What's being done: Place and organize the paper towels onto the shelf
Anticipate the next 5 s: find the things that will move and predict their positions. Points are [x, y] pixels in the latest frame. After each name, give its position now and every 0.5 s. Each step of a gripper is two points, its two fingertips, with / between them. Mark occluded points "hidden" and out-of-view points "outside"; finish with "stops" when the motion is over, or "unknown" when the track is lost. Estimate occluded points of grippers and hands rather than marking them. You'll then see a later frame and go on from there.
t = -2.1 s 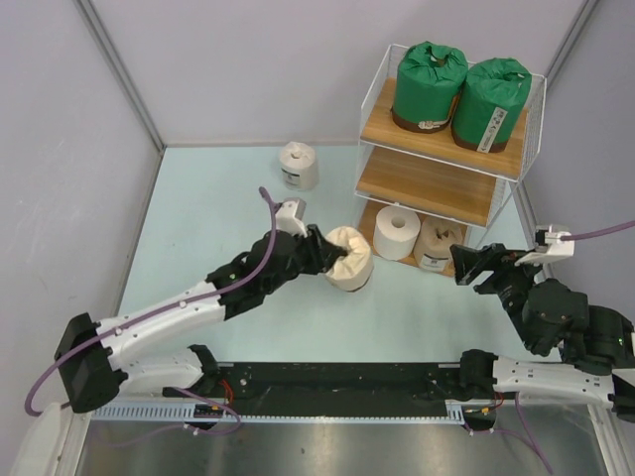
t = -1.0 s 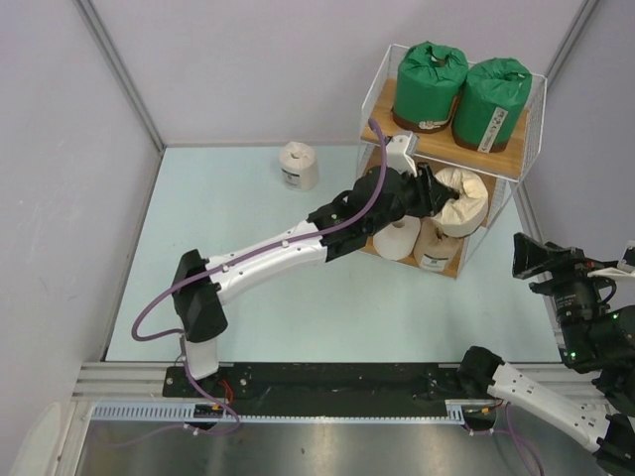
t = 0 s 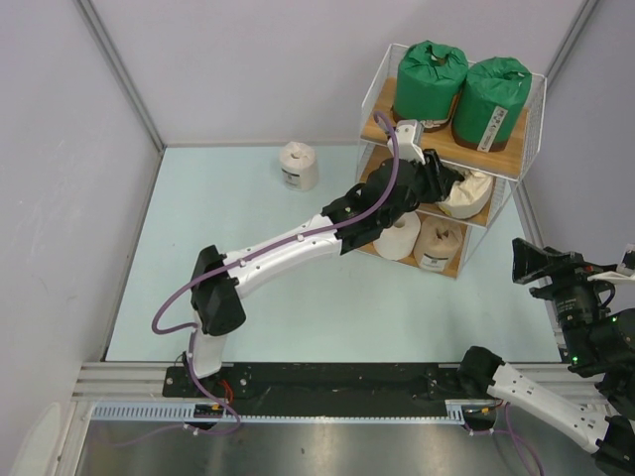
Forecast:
cream wrapped roll with yellow label: [465, 192] [460, 185] stops
robot's left gripper: [439, 170]/[453, 171] [430, 164]/[450, 165] [419, 164]/[457, 166] [418, 163]/[453, 166] [405, 169]/[436, 181] [267, 176]/[293, 164] [277, 150]/[302, 137] [274, 161]/[297, 148] [277, 165]/[297, 155] [279, 165]/[296, 156] [281, 165]/[292, 159]

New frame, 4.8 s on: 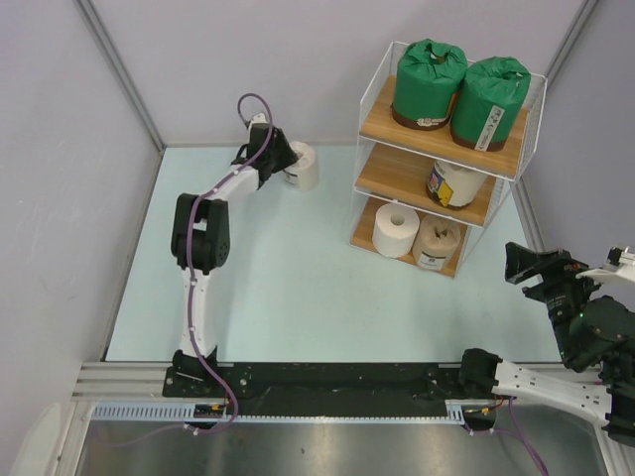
white wrapped paper roll: [299, 166] [297, 185] [321, 204] [345, 213] [370, 199] [386, 187] [403, 174] [399, 168] [394, 160] stops
robot's left gripper: [281, 162]/[294, 156] [278, 189]/[288, 183] [300, 207]/[310, 205] [313, 222]/[324, 223] [365, 190]/[376, 192] [373, 171]/[386, 173] [380, 167]/[393, 169] [372, 162]/[398, 164] [380, 153]/[414, 157] [382, 170]/[411, 181] [304, 176]/[319, 181]
robot's right gripper: [508, 242]/[536, 253] [505, 242]/[533, 252] [503, 241]/[531, 251] [500, 241]/[527, 250] [495, 241]/[523, 250] [498, 242]/[525, 252] [503, 243]/[530, 253] [503, 244]/[530, 253] stops

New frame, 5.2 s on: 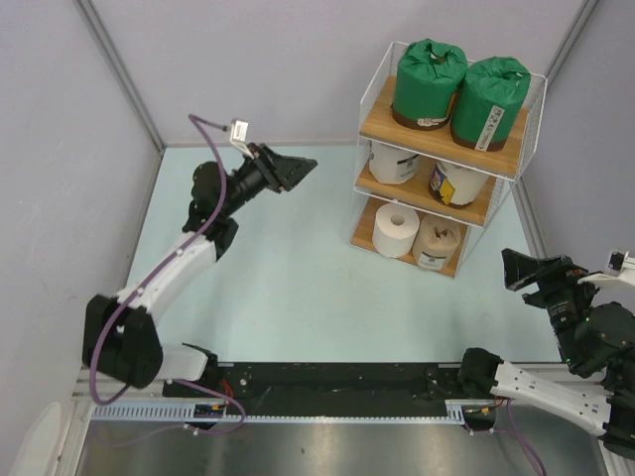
robot's left gripper: [305, 160]/[315, 162] [332, 126]/[332, 126] [363, 143]/[363, 143] [373, 130]/[373, 130] [385, 138]/[385, 138] [386, 140]/[386, 140] [363, 125]/[365, 125] [329, 157]/[332, 159] [321, 192]/[324, 194] [284, 209]/[309, 217] [238, 245]/[269, 244]
robot's right gripper: [504, 248]/[529, 258] [505, 249]/[530, 259] [505, 250]/[530, 260] [508, 252]/[533, 262] [510, 254]/[534, 264] [509, 254]/[534, 264] [510, 250]/[533, 260] [488, 234]/[488, 234] [465, 223]/[465, 223] [446, 236]/[483, 236] [492, 256]/[520, 261]

